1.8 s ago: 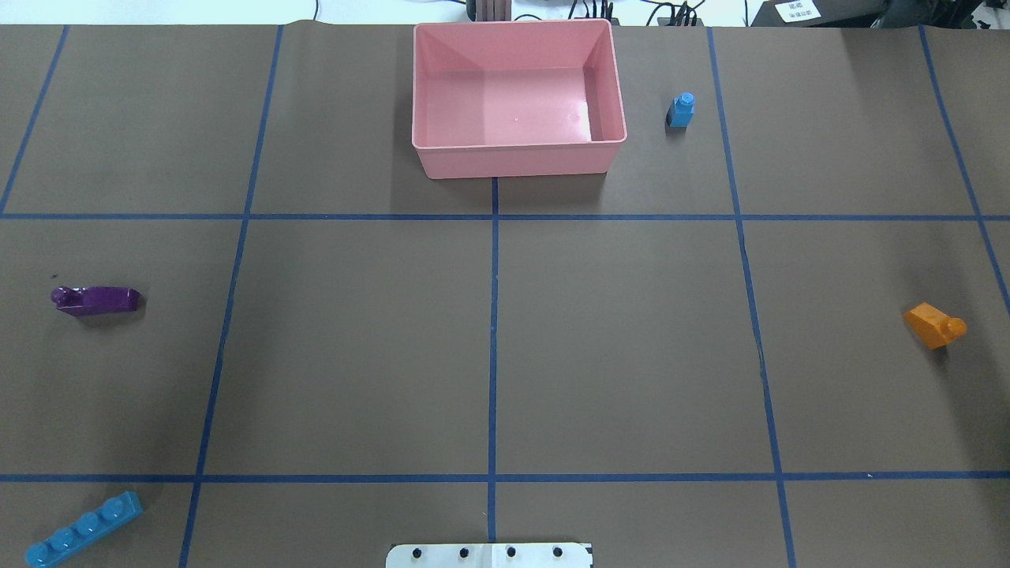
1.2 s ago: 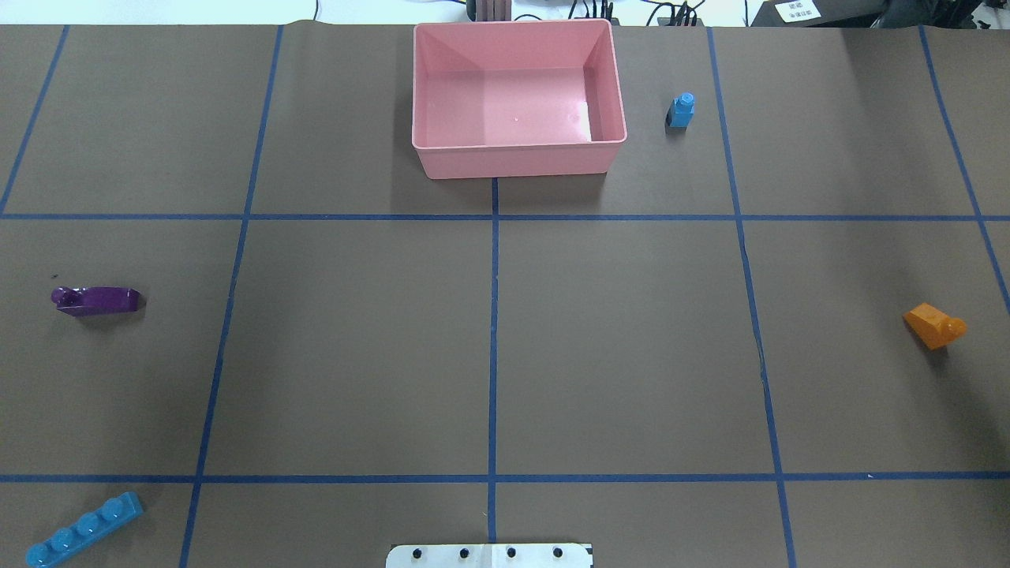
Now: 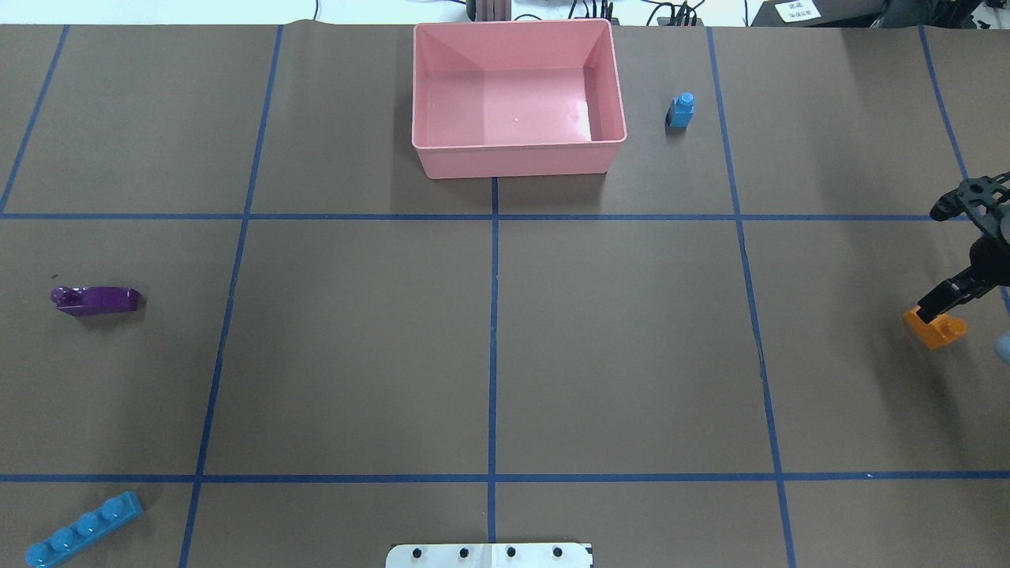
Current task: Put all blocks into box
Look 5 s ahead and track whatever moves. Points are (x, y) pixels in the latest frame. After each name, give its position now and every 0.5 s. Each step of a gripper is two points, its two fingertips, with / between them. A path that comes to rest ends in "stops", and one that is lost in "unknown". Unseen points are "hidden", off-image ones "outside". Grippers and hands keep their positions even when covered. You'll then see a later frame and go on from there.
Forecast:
orange block: (934, 325) (935, 326) (944, 322) (960, 277) (980, 197) (981, 120) (909, 92) (837, 64) (781, 52) (738, 51) (681, 55)
robot's left gripper: outside outside outside outside outside/(19, 225) (11, 242)/(37, 291) (49, 267)/(68, 314) (65, 265)/(83, 310) (74, 277)/(91, 320) (84, 294)/(95, 322) (108, 306)/(118, 320)
robot's right gripper: (919, 319)/(966, 296) (903, 330)/(945, 308) (917, 338)/(934, 328) (966, 305)/(984, 296) (999, 223)/outside (958, 127)/(981, 129) (875, 74)/(899, 80) (806, 53)/(831, 62) (748, 50)/(773, 59) (708, 49)/(734, 57) (666, 21)/(692, 28)

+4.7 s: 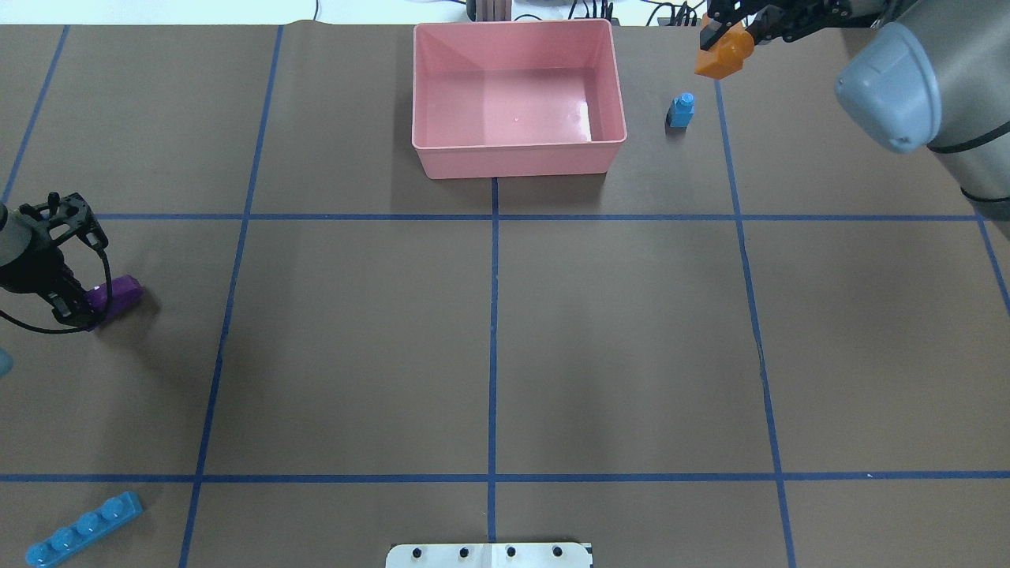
orange block: (723, 50) (659, 57) (595, 65) (569, 95) (577, 124) stops
purple block: (106, 301) (111, 280) (117, 258) (139, 211) (185, 141) (299, 67) (423, 35) (486, 46) (496, 55) (500, 80) (502, 109)
small blue block: (680, 109) hidden hidden hidden (680, 109) (680, 109) (680, 109) (680, 109) (680, 109) (684, 103) (692, 70)
robot's left gripper: (91, 303)/(99, 320) (114, 303)/(124, 317) (106, 272)/(116, 285) (121, 227)/(134, 238) (189, 151)/(207, 155) (302, 56)/(323, 52) (440, 38)/(463, 33) (482, 49)/(504, 46) (488, 58)/(509, 55) (478, 68)/(522, 61) (481, 68)/(538, 59)
robot's right gripper: (701, 44)/(727, 52) (637, 7)/(662, 14) (564, 30)/(586, 33) (552, 85)/(572, 86) (561, 47)/(614, 52) (639, 37)/(693, 33) (662, 60)/(715, 50) (659, 82)/(709, 70) (658, 111)/(705, 99) (671, 116)/(694, 110) (677, 77)/(696, 74)

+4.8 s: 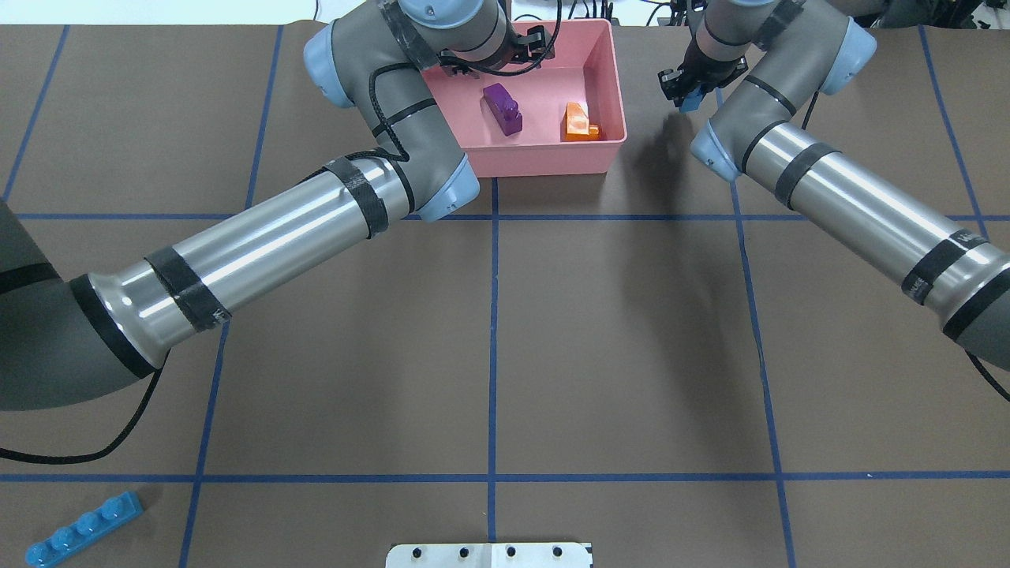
small blue block: (690, 95) (683, 37) (620, 16) (575, 46) (561, 60) (549, 72) (531, 87) stops
robot's left gripper: (478, 71)/(534, 62) (482, 59)/(541, 48) (407, 75)/(471, 76) (249, 192)/(308, 207) (149, 315)/(204, 340) (111, 410)/(160, 448) (92, 468)/(136, 512) (79, 494)/(121, 541) (76, 502)/(117, 549) (78, 513)/(116, 559) (91, 532)/(108, 553)
robot's right gripper: (675, 102)/(693, 98) (676, 34)/(695, 33) (596, 20)/(617, 21) (550, 49)/(571, 48) (544, 65)/(564, 64) (537, 62)/(578, 61) (536, 30)/(595, 34) (614, 25)/(683, 30) (747, 77)/(819, 72) (876, 108)/(947, 94) (945, 133)/outside

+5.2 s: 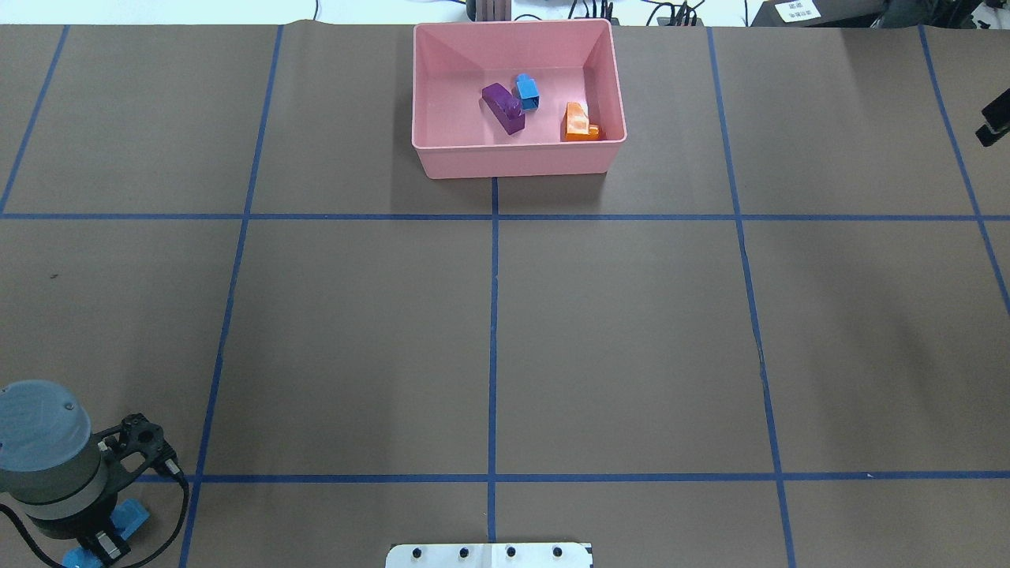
long blue block: (103, 538) (135, 450) (168, 362) (225, 231) (309, 75) (419, 4) (488, 20) (500, 67) (499, 66) hidden hidden
robot's left gripper: (94, 533)/(108, 551) (93, 515)/(109, 533) (154, 381)/(174, 392) (201, 213)/(224, 216) (301, 56)/(326, 52) outside (478, 11)/(499, 6) (490, 57)/(511, 54) (481, 66)/(537, 59) (490, 70)/(545, 61) (499, 74)/(556, 64)
robot's right gripper: (975, 141)/outside outside outside outside outside outside outside outside outside outside outside

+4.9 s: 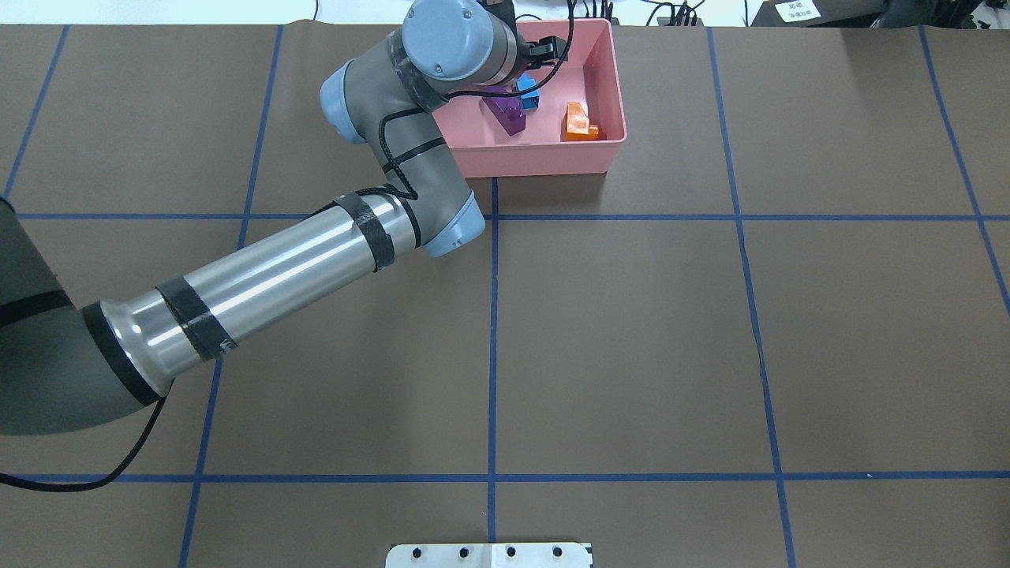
robot's left gripper: (498, 72)/(554, 63) (508, 83)/(564, 73) (514, 91)/(571, 81) (515, 94)/(571, 85) (517, 98)/(573, 90) (523, 103)/(580, 95) (527, 104)/(584, 96) (511, 87)/(570, 77) (352, 50)/(411, 37) (182, 71)/(243, 63) (88, 91)/(152, 87)
robot's right gripper: outside outside outside outside outside outside outside outside outside outside (766, 5)/(790, 2)

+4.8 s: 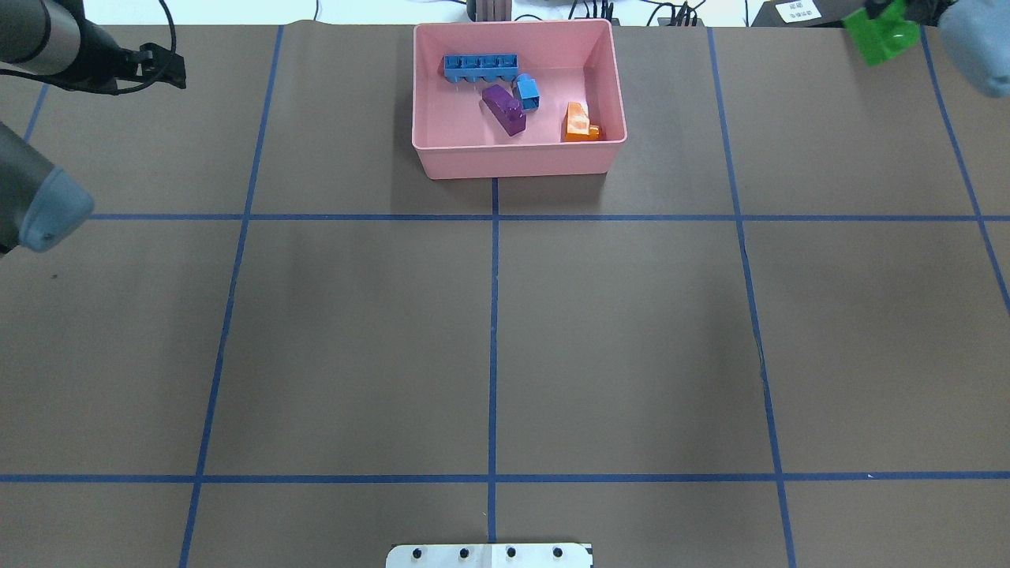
green block: (881, 32) (773, 67) (665, 101) (556, 136) stops
robot's left gripper: (117, 86)/(180, 81) (46, 95)/(113, 93) outside/(68, 100) outside/(53, 107) outside outside outside outside outside outside outside
robot's right gripper: (875, 13)/(900, 6) (629, 1)/outside (540, 18)/(561, 18) (533, 13)/(593, 14) (673, 20)/(735, 13) (847, 69)/(915, 58) (947, 165)/outside (1001, 204)/outside outside outside outside

